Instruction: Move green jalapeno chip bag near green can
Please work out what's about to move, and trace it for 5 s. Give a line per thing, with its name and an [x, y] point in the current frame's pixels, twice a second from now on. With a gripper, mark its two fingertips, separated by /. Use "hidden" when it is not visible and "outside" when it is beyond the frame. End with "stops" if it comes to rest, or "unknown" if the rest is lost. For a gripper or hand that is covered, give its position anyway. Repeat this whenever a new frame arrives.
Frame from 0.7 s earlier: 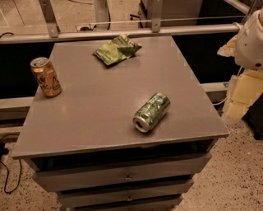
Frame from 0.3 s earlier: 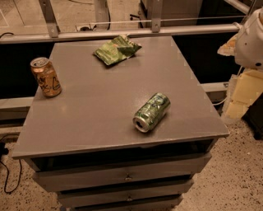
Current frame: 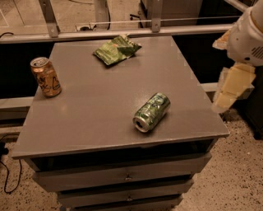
robot gripper: [217, 110]/[214, 45] [182, 85]/[189, 31] [162, 72]/[174, 27] [148, 67]/[164, 29] [136, 65]/[154, 33] [126, 62]/[142, 36] [116, 59]/[131, 39] [112, 55]/[126, 37] [112, 54]/[124, 37] [117, 52]/[125, 40] [121, 51]/[127, 40]

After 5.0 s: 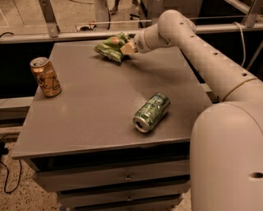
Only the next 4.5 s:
green jalapeno chip bag: [115, 47] [117, 46] [120, 49] [124, 59] [127, 75] [127, 79] [127, 83] [127, 86] [127, 88] [127, 89]
robot gripper: [121, 51]/[127, 40] [125, 49]/[131, 38] [130, 52]/[136, 41] [135, 60]/[140, 49] [138, 74]/[142, 63] [138, 79]/[142, 66] [137, 84]/[141, 70] [139, 87]/[145, 69] [145, 86]/[157, 62] [150, 86]/[165, 57]

